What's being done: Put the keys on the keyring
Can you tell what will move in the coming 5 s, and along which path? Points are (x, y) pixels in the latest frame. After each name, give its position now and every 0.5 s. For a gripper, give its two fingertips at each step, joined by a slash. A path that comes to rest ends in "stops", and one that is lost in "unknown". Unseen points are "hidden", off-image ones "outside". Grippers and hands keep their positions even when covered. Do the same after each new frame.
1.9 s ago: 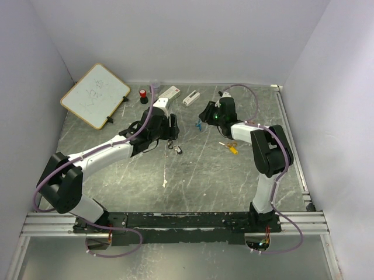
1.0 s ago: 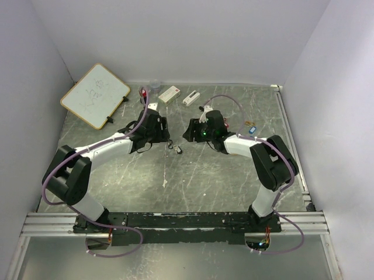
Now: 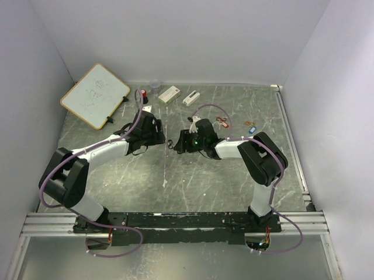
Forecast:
key with black tag: (178, 149) (177, 150) (181, 145) (186, 141) (190, 136) (195, 133) (197, 133) (197, 134) (197, 134) (195, 135) (195, 137)
black S-shaped keyring clip: (170, 144) (170, 144) (169, 144) (169, 145) hidden hidden hidden hidden hidden hidden (175, 137)
robot's left gripper: (151, 140)/(164, 138) (150, 141)/(163, 139) (150, 141)/(163, 139) (153, 142)/(166, 141) (158, 144)/(171, 143) (162, 147)/(174, 148) (162, 144)/(172, 146) (164, 143)/(171, 145) (166, 143)/(170, 144) (170, 143)/(170, 143) (174, 133)/(174, 133)
robot's right gripper: (174, 149)/(181, 148) (174, 150)/(177, 149) (179, 147)/(180, 147) (186, 137)/(187, 137) (191, 134)/(192, 133) (196, 129)/(197, 129) (197, 130)/(198, 130) (197, 131)/(198, 131) (198, 131)/(198, 131) (197, 131)/(198, 131) (194, 135)/(195, 135)

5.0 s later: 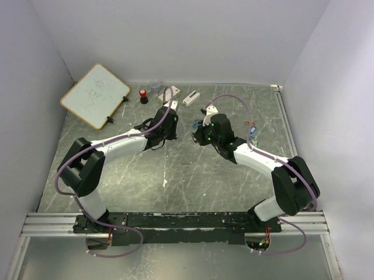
black S-shaped keyring clip: (175, 137) (178, 137) (183, 138) (186, 137) stops
robot's left gripper: (174, 132)/(174, 132) (178, 131)/(178, 131) (183, 135)/(183, 135) (187, 134)/(187, 134) stops

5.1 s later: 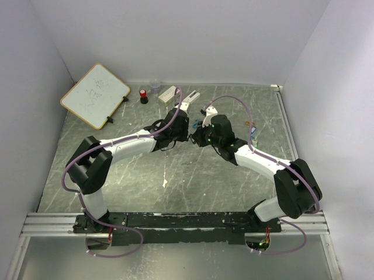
key with black tag: (193, 139) (193, 140) (194, 141) (194, 141) (196, 138) (199, 132) (205, 134) (206, 142) (206, 149) stops
black S-shaped keyring clip: (189, 137) (190, 137) (190, 137) (191, 138) (192, 137) (197, 135) (203, 137) (201, 141) (200, 144) stops
robot's left gripper: (188, 134)/(188, 134) (188, 132)/(188, 132) (189, 130)/(189, 130) (184, 129)/(192, 131) (173, 127)/(186, 127) (159, 130)/(176, 129) (158, 131)/(176, 129) (159, 131)/(176, 130) (156, 130)/(173, 128) (140, 126)/(157, 122) (135, 129)/(152, 123)
robot's right gripper: (192, 136)/(193, 136) (193, 137)/(193, 136) (193, 138)/(194, 138) (193, 138)/(194, 138) (194, 136)/(195, 136) (200, 126)/(201, 126) (206, 138)/(206, 138) (205, 143)/(206, 143) (203, 137)/(216, 137) (227, 124)/(245, 133) (231, 128)/(249, 139)

